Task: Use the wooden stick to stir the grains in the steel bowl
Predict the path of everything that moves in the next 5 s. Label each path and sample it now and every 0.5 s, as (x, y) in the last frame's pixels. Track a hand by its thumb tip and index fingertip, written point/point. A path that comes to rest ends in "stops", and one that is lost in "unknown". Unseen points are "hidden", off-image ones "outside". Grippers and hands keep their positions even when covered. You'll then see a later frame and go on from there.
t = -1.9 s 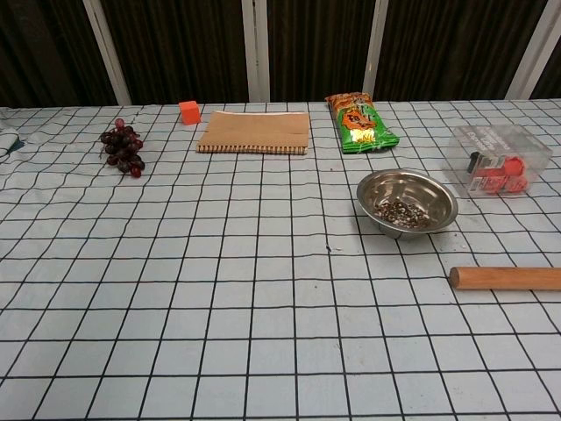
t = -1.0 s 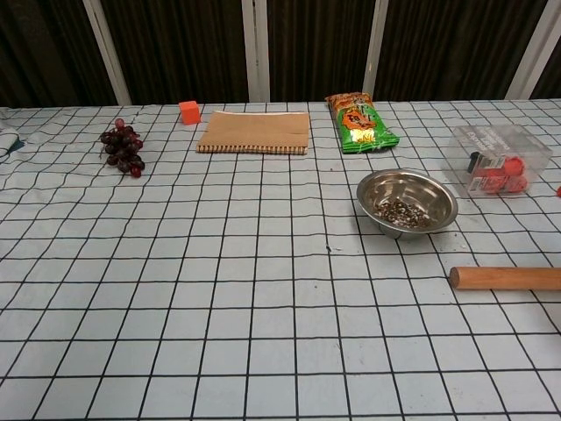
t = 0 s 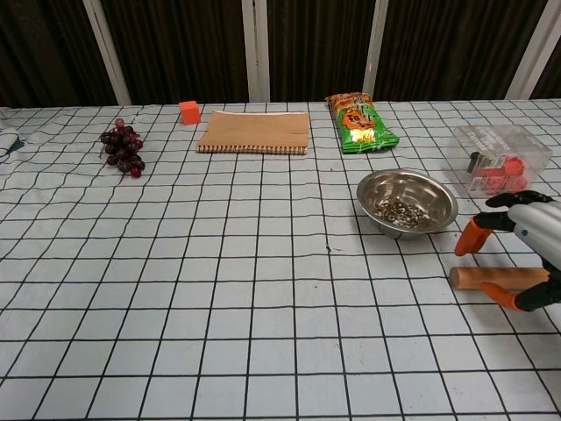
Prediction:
wooden stick: (513, 278) (513, 278) (513, 278) (513, 278) (514, 281) (515, 281) (517, 261) (535, 190) hidden (507, 86) (469, 87)
right robot hand: (483, 286)/(458, 253) (487, 286)/(465, 256) (483, 287)/(464, 261) (490, 292)/(473, 270) (496, 294)/(483, 273) (497, 293)/(488, 271) (500, 272)/(492, 248) (522, 196)/(525, 162) outside (535, 0)/(517, 14) (491, 9)/(476, 27)

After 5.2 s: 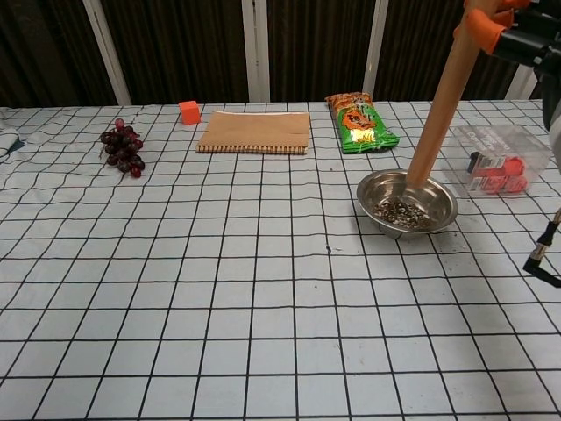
wooden stick: (451, 88) (429, 99) (425, 129) (428, 120) (431, 104) (424, 130) (432, 102) (444, 64) hidden (545, 227) (536, 261)
right robot hand: (469, 14)/(455, 34) (438, 47)/(433, 41) (433, 82)/(432, 72) (430, 81)/(431, 68) (434, 64)/(434, 51) (426, 91)/(427, 78) (439, 53)/(439, 45) (458, 0)/(456, 0) outside (559, 246)/(548, 215) (549, 278)/(532, 252)

